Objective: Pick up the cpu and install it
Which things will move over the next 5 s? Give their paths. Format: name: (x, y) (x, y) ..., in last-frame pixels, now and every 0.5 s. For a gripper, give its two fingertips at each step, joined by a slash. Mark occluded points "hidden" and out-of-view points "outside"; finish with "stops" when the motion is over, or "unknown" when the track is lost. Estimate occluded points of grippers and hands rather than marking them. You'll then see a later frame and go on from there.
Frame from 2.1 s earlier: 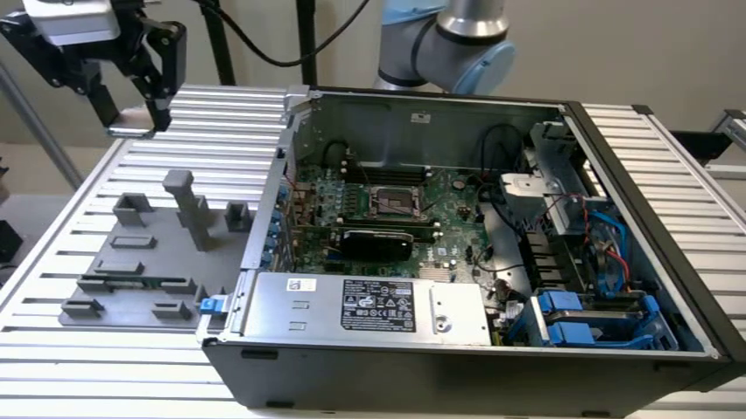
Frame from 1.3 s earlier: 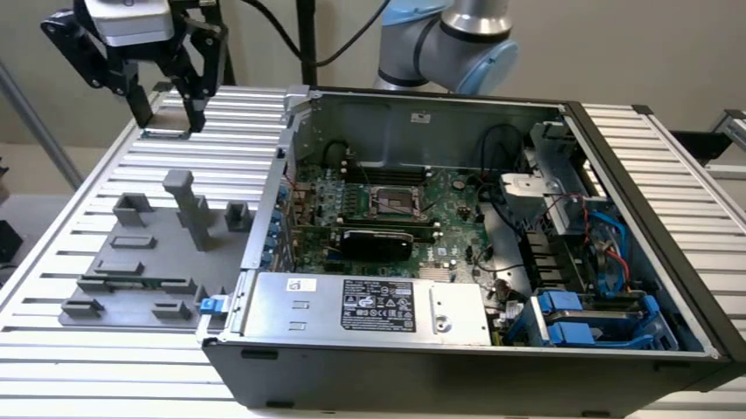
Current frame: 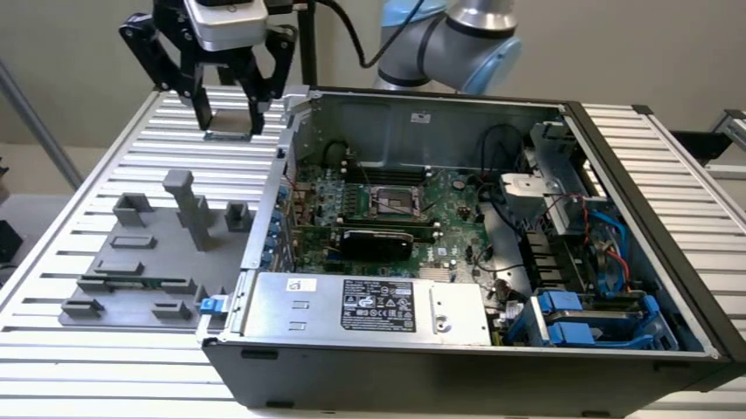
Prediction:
square silver CPU: (230, 126) (253, 126) (277, 125) (301, 125) (324, 123) (344, 119) (359, 115) (372, 112) (382, 110) (392, 109) (400, 111)
gripper: (259, 131)/(215, 129) (282, 132)/(237, 129) (304, 132)/(260, 129) (327, 132)/(283, 129) (349, 130)/(306, 127) (368, 126)/(326, 124) (383, 122)/(343, 120) (393, 119)/(354, 117) (401, 117)/(364, 114) (409, 115)/(374, 113) (421, 115)/(387, 113)

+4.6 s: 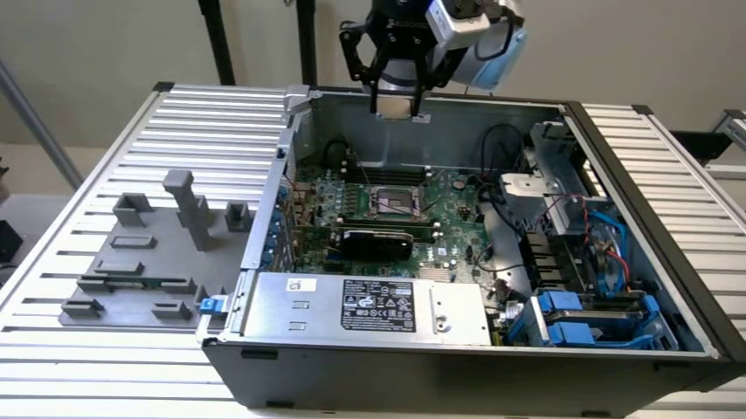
square silver CPU: (394, 108) (401, 111) (409, 114) (416, 118) (416, 118) (416, 118) (416, 118) (416, 118) (412, 118) (408, 120) (407, 123)
gripper: (411, 115)/(376, 113) (424, 115)/(390, 113) (433, 119)/(400, 117) (431, 124)/(399, 122) (431, 125)/(399, 123) (431, 125)/(399, 123) (431, 125)/(399, 123) (431, 125)/(399, 123) (430, 125)/(398, 123) (423, 125)/(390, 123) (422, 130)/(390, 126)

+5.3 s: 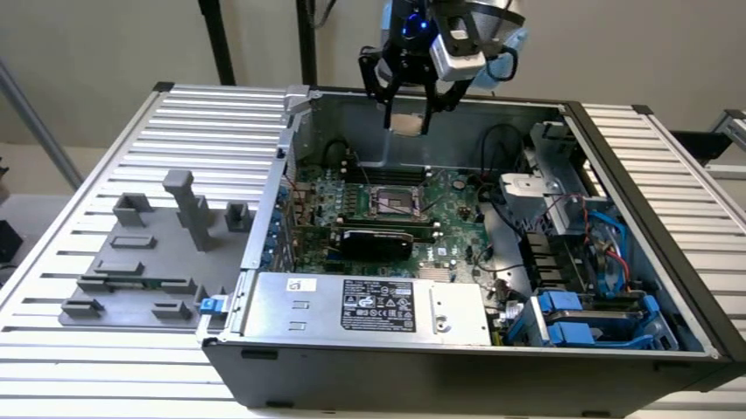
square silver CPU: (406, 125) (405, 129) (404, 134) (404, 138) (403, 143) (402, 148) (402, 152) (401, 157) (401, 161) (401, 165) (400, 169)
gripper: (422, 133)/(390, 128) (421, 138)/(390, 132) (420, 143)/(390, 136) (419, 149)/(390, 139) (418, 154)/(391, 143) (417, 159)/(391, 146) (416, 164)/(392, 150) (415, 168)/(392, 154) (414, 173)/(393, 157) (412, 177)/(394, 161) (411, 182)/(395, 164)

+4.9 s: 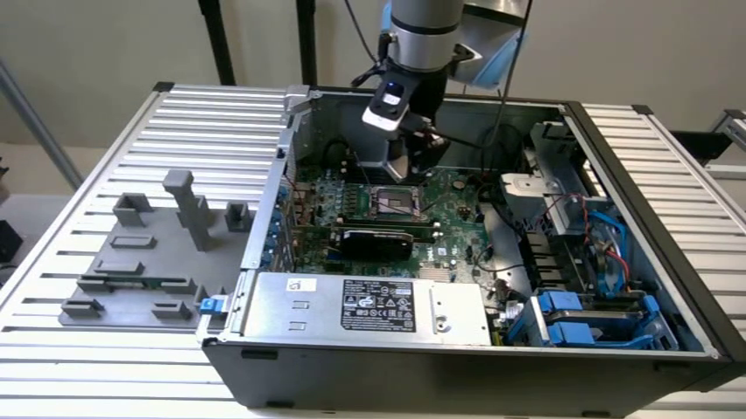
square silver CPU: (400, 169) (400, 172) (399, 175) (399, 176) (399, 177) (398, 178) (397, 180) (396, 182) (396, 185) stops
gripper: (411, 181)/(395, 163) (410, 185)/(396, 167) (409, 187)/(397, 168) (408, 188)/(398, 169) (407, 189)/(398, 169) (406, 191)/(398, 171) (402, 194)/(394, 173) (400, 195)/(394, 175) (399, 198)/(396, 178) stops

